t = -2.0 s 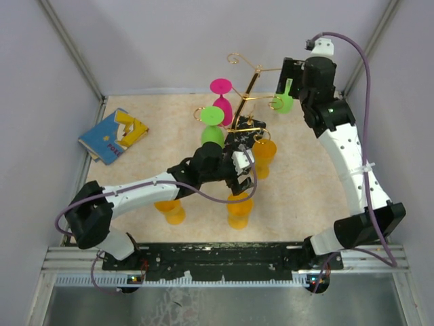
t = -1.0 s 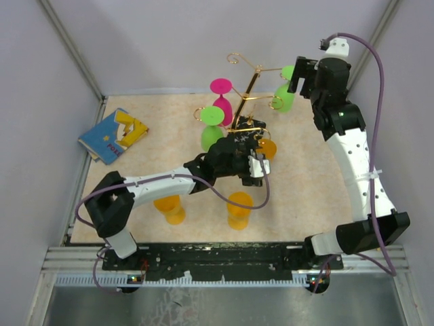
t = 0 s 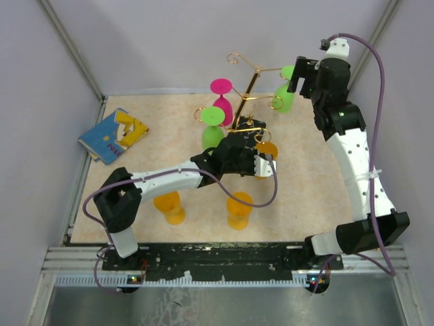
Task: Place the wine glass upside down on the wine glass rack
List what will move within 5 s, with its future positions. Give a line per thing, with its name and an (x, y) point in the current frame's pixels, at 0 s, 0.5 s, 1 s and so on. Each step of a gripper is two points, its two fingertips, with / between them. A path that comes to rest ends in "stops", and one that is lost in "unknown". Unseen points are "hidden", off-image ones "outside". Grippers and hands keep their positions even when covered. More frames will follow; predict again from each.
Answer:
orange wine glass: (264, 158) (264, 160) (264, 159) (271, 153) (284, 142) (274, 109) (250, 86) (240, 76) (242, 76) (243, 77) (246, 79)
robot's left gripper: (265, 162)/(265, 166) (266, 163)/(266, 166) (263, 171)/(263, 171) (275, 163)/(275, 163) (288, 162)/(288, 162) (265, 124)/(265, 124) (248, 103)/(248, 103) (245, 101)/(245, 101) (248, 102)/(248, 102) (251, 104)/(251, 104) (254, 105)/(254, 105)
robot's right gripper: (295, 77)/(323, 81) (296, 77)/(323, 81) (296, 77)/(323, 81) (298, 75)/(326, 81) (306, 60)/(334, 67) (318, 46)/(346, 58) (279, 51)/(292, 63) (265, 51)/(271, 64) (257, 56)/(260, 68) (253, 59)/(255, 68) (251, 61)/(252, 68)

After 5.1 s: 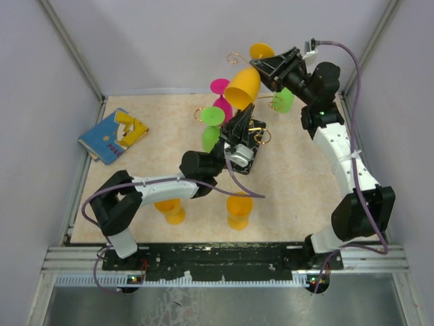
orange wine glass: (247, 79) (248, 80) (245, 80) (243, 82) (242, 79) (249, 75) (271, 78) (287, 107) (283, 137) (279, 136) (275, 134)
robot's left gripper: (254, 105)/(254, 105) (259, 105)/(259, 105) (258, 105)/(258, 105) (256, 108)/(256, 108) (249, 113)/(252, 115) (245, 116)/(248, 119) (233, 89)/(244, 96) (210, 65)/(223, 72) (190, 43)/(210, 53) (184, 40)/(210, 52) (175, 28)/(205, 41)
robot's right gripper: (250, 62)/(252, 69) (248, 63)/(249, 68) (248, 63)/(249, 66) (247, 66)/(247, 68) (248, 62)/(249, 64) (258, 56)/(259, 57) (281, 56)/(283, 57) (301, 88)/(303, 88) (289, 120)/(291, 120) (289, 122)/(291, 122) (277, 120)/(279, 119)

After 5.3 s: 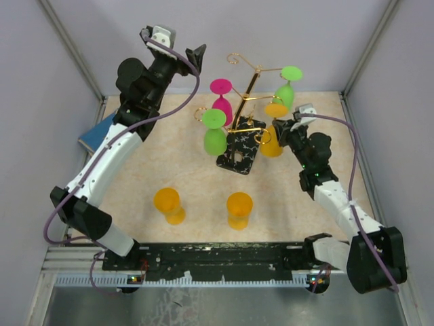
orange wine glass: (273, 134) (267, 127) (263, 122) (265, 118) (270, 116) (272, 115) stops
green wine glass: (214, 133) (214, 133) (215, 133) (219, 136) (222, 138) (222, 139) (221, 147) (212, 181) (217, 203) (230, 207) (232, 207)
robot's left gripper: (176, 32)/(204, 44) (173, 32)/(201, 44) (171, 32)/(199, 44) (173, 34)/(200, 46) (173, 35)/(200, 47) (175, 36)/(201, 49) (175, 37)/(201, 48) (177, 43)/(202, 54) (176, 44)/(201, 56) (174, 43)/(200, 55) (172, 42)/(198, 55)
robot's right gripper: (274, 120)/(276, 120) (271, 116)/(272, 116) (267, 110)/(268, 110) (271, 107)/(272, 107) (278, 106)/(278, 106) (285, 106)/(286, 106) (290, 110)/(303, 111) (287, 86)/(308, 89) (278, 82)/(302, 84) (265, 77)/(291, 78) (267, 84)/(293, 84)

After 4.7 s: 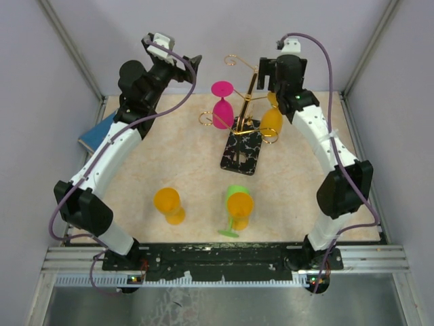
green wine glass: (235, 208) (230, 206) (223, 205) (223, 205) (228, 206) (229, 206) (228, 206) (228, 206) (228, 206) stops
robot's left gripper: (173, 43)/(199, 55) (173, 43)/(198, 55) (176, 44)/(200, 57) (176, 47)/(201, 59) (172, 49)/(198, 61) (176, 67)/(199, 81) (170, 98)/(191, 113) (198, 146)/(214, 163) (208, 160)/(222, 178) (222, 175)/(231, 195) (232, 181)/(240, 202)
robot's right gripper: (264, 77)/(290, 77) (269, 90)/(295, 89) (279, 91)/(306, 92) (280, 97)/(308, 97) (279, 95)/(308, 95) (275, 86)/(303, 86) (271, 66)/(299, 66) (268, 64)/(296, 63) (266, 76)/(294, 75) (271, 75)/(299, 74) (273, 79)/(301, 77)

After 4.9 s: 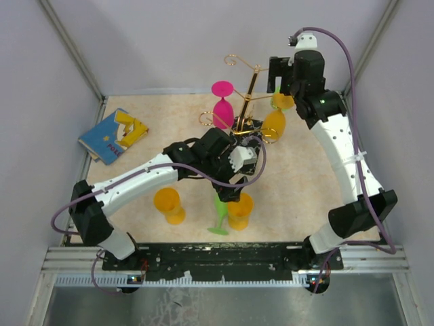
orange wine glass: (239, 209) (239, 209) (241, 205) (258, 181) (265, 143) (253, 110) (240, 78) (238, 77) (241, 80) (244, 82) (245, 81)
robot's left gripper: (231, 180)/(239, 201) (234, 192)/(236, 199) (241, 190)/(241, 190) (255, 163)/(255, 163) (250, 128)/(250, 128) (239, 97)/(239, 97) (224, 87)/(224, 87) (223, 87)/(223, 87) (226, 89)/(226, 89) (230, 91)/(230, 91) (231, 89)/(231, 89)
robot's right gripper: (272, 79)/(300, 77) (275, 78)/(303, 77) (276, 79)/(306, 77) (293, 76)/(323, 77) (307, 69)/(337, 75) (297, 57)/(322, 68) (267, 66)/(281, 78) (254, 61)/(264, 70) (241, 63)/(250, 71) (243, 63)/(245, 65) (243, 61)/(245, 64)

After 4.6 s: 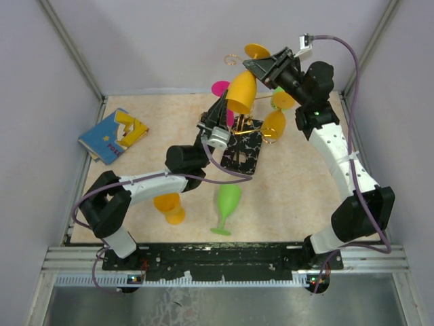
orange wine glass: (245, 83) (245, 80) (245, 78) (243, 79) (247, 85) (264, 94) (263, 133) (260, 159) (261, 164) (260, 161) (257, 158)
robot's left gripper: (230, 91)/(230, 91) (232, 88)/(232, 88) (230, 86)/(230, 86) (224, 86)/(232, 89) (212, 98)/(236, 111) (211, 73)/(238, 90) (190, 48)/(219, 64) (185, 43)/(214, 58) (185, 44)/(214, 59) (186, 47)/(214, 62) (185, 50)/(213, 65)
robot's right gripper: (243, 63)/(245, 65) (242, 60)/(245, 63) (241, 61)/(245, 63) (241, 62)/(242, 63) (248, 63)/(250, 63) (267, 65)/(269, 65) (255, 111)/(257, 110) (253, 139)/(255, 138) (255, 146)/(257, 145) (261, 146)/(263, 145) (258, 142)/(260, 142)

